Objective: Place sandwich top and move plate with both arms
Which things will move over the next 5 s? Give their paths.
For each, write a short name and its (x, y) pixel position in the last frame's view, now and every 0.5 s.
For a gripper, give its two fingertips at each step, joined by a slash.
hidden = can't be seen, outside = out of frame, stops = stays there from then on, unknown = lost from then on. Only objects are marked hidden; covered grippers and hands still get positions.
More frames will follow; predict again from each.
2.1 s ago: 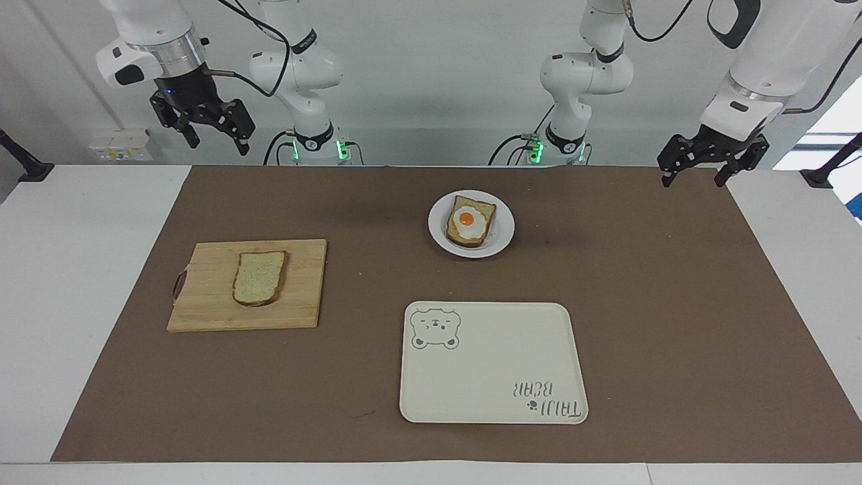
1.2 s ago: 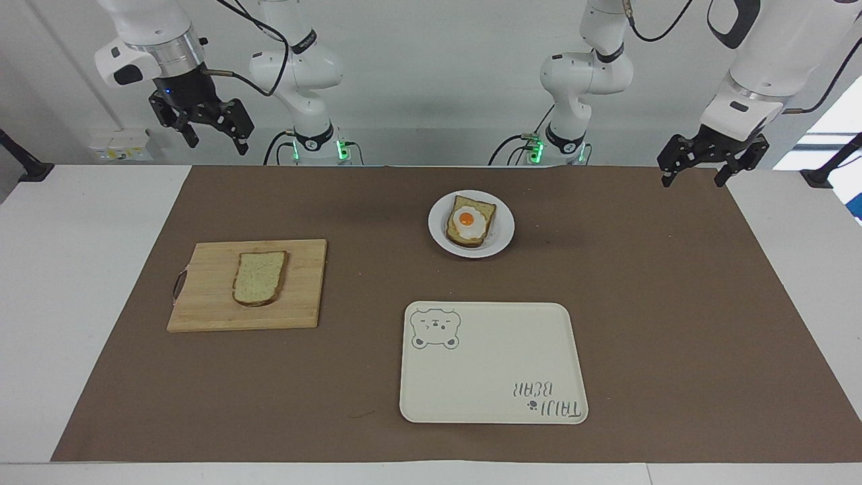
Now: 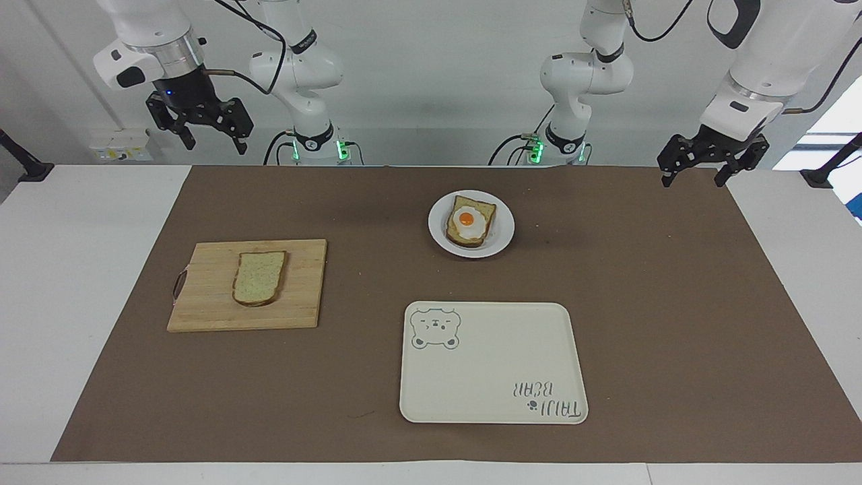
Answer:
robot's right gripper: (193, 146)/(242, 151) (196, 148)/(244, 151) (196, 149)/(245, 151) (197, 154)/(245, 157) (191, 157)/(239, 160) (192, 182)/(239, 184) (188, 233)/(236, 230) (203, 273)/(247, 265) (212, 292)/(252, 281) (216, 290)/(253, 279) (223, 291)/(259, 280)

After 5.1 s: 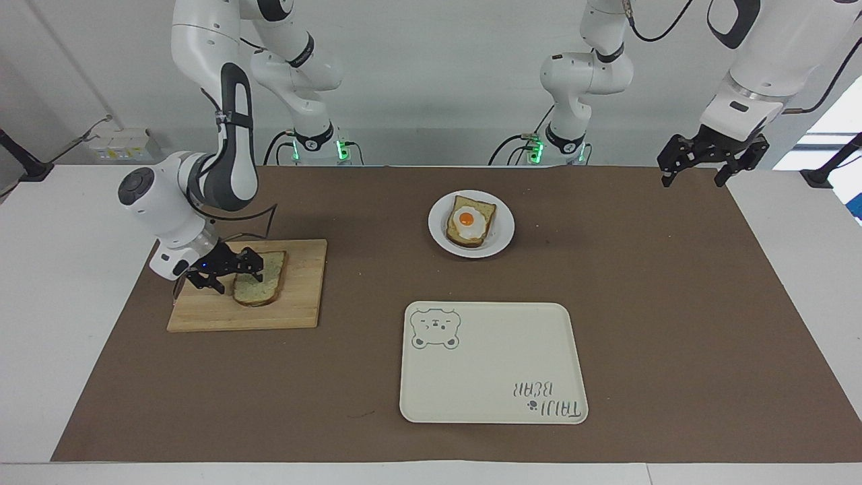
plain bread slice: (260, 278) (260, 278) (261, 278) (261, 279) (261, 279) (260, 282) (267, 269) (277, 249) (322, 243) (375, 235) (430, 221)
robot's right gripper: (224, 291)/(260, 280) (230, 290)/(258, 281) (241, 288)/(248, 286) (243, 287)/(247, 286) (242, 288)/(247, 286) (242, 289)/(246, 287) (242, 281)/(247, 279) (258, 256)/(262, 254) (304, 251)/(308, 250) (357, 242)/(361, 241) (410, 228)/(414, 226)

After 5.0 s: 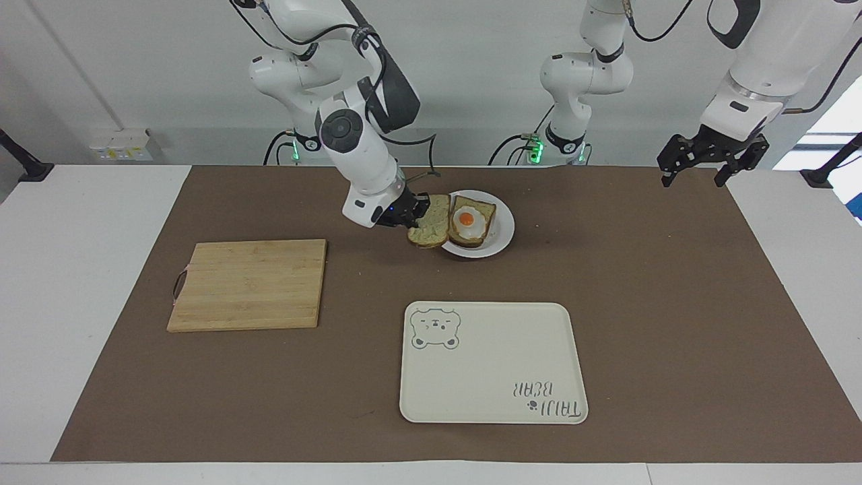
plain bread slice: (430, 221) (460, 214) (474, 217) stops
robot's left gripper: (668, 183)/(717, 182) (668, 183)/(717, 182) (668, 183)/(717, 182) (668, 183)/(717, 182) (668, 183)/(717, 182) (669, 183)/(718, 182) (664, 181)/(712, 182) (655, 187)/(699, 195) (627, 205)/(665, 220) (608, 216)/(640, 233) (575, 227)/(601, 247)
robot's right gripper: (409, 228)/(413, 226) (442, 218)/(446, 217) (462, 225)/(466, 224) (464, 221)/(467, 220) (461, 225)/(465, 224) (457, 228)/(468, 225) (432, 240)/(465, 232) (379, 249)/(417, 243) (328, 240)/(368, 238) (273, 226)/(315, 228) (230, 197)/(275, 202)

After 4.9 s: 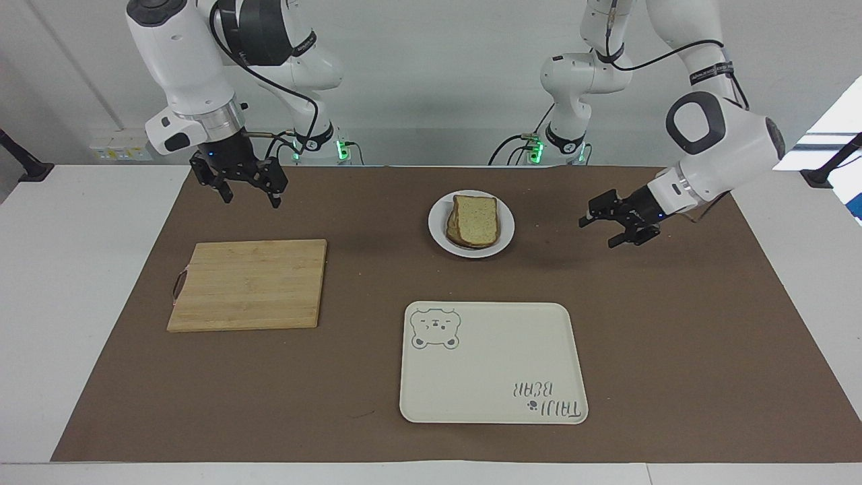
plain bread slice: (477, 221) (477, 221) (477, 221) (477, 221) (477, 221) (475, 221) (473, 221) (476, 226) (488, 226) (496, 252) (501, 292)
round white plate: (471, 224) (471, 224) (471, 224) (471, 224) (471, 224) (470, 224) (467, 225) (472, 229) (483, 230) (490, 256) (495, 297)
toast with fried egg: (470, 221) (470, 221) (470, 221) (470, 221) (470, 221) (469, 221) (467, 222) (471, 227) (482, 229) (489, 254) (495, 294)
robot's left gripper: (582, 225)/(609, 244) (542, 226)/(561, 245) (521, 210)/(538, 227) (507, 208)/(522, 223) (505, 215)/(514, 223) (504, 217)/(511, 223) (499, 220)/(500, 221) (505, 222)/(506, 222) (518, 223)/(519, 224) (529, 243)/(529, 244) (535, 287)/(535, 288)
robot's right gripper: (232, 200)/(276, 205) (199, 180)/(246, 187) (160, 151)/(206, 159) (183, 152)/(231, 158) stops

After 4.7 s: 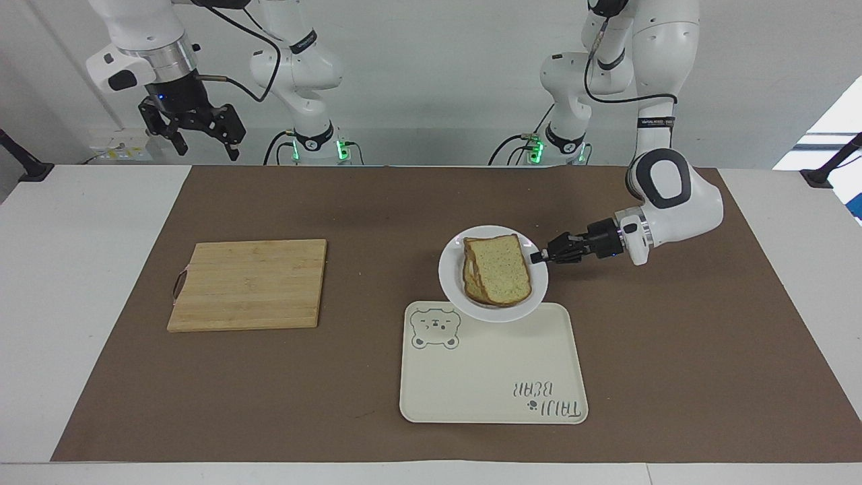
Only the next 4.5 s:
plain bread slice: (500, 269) (503, 310) (506, 332) (505, 340) stops
round white plate: (493, 273) (496, 315) (500, 337) (501, 344) stops
toast with fried egg: (493, 271) (496, 313) (500, 335) (501, 342) stops
robot's left gripper: (533, 261)/(533, 261) (534, 304)/(535, 305) (545, 323)/(545, 323) (541, 329)/(542, 329) (533, 332)/(534, 333) (553, 331)/(566, 338) (583, 312)/(606, 316) (612, 300)/(646, 300) (648, 247)/(691, 246) (661, 179)/(707, 178)

